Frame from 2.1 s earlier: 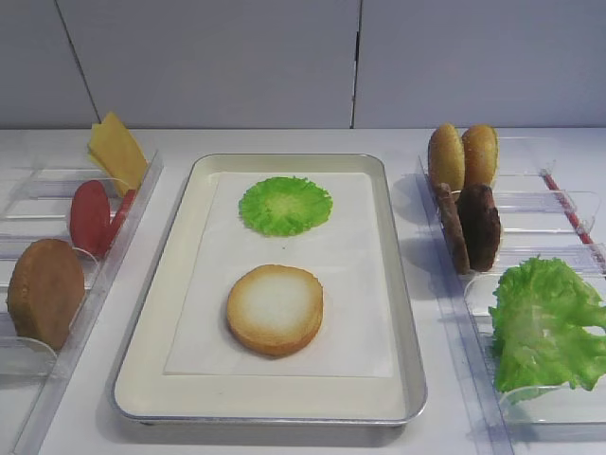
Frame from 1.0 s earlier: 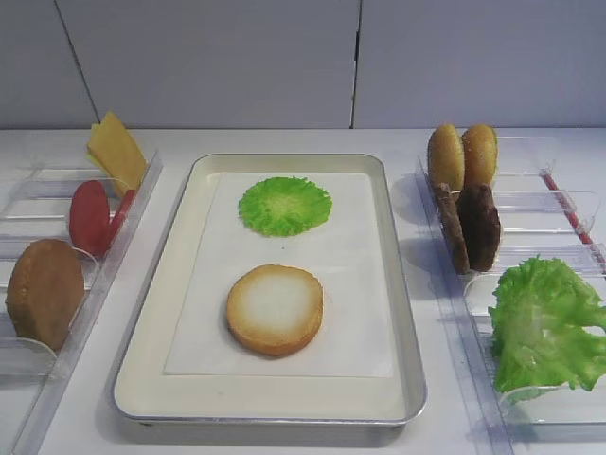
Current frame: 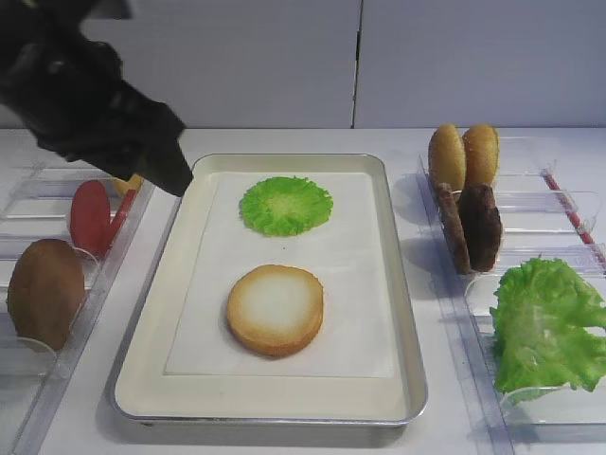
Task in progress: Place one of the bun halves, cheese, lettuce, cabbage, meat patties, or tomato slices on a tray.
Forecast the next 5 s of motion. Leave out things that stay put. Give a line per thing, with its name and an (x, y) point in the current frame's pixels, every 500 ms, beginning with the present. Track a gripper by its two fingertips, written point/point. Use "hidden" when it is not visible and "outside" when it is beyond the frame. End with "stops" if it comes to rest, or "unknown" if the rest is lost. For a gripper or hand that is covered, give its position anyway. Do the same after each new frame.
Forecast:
red tomato slice: (116, 223) (116, 223) (116, 223) (116, 223) (116, 223) (116, 223) (115, 222) (118, 205) (166, 194) (222, 201) (285, 240)
robot's left gripper: (135, 175)/(174, 184) (181, 163)/(216, 176) (125, 167)/(162, 183) (101, 191)/(139, 208) (110, 200)/(146, 217) (113, 202)/(143, 216) (124, 207)/(130, 210) (122, 192)/(128, 194) (119, 115)/(126, 117) (213, 192)/(218, 189) (256, 228)/(259, 224)

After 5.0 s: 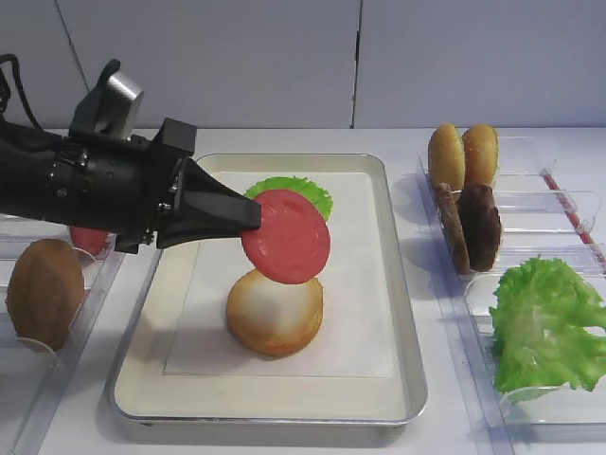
red tomato slice: (285, 236) (284, 278) (279, 283) (273, 287) (268, 292) stops
robot's left gripper: (254, 223)/(257, 220) (259, 266)/(262, 263) (257, 285)/(260, 282) (254, 284)/(257, 281) (236, 287)/(252, 272) (230, 278)/(255, 261) (199, 218)/(228, 213) (12, 61)/(57, 81) outside outside outside

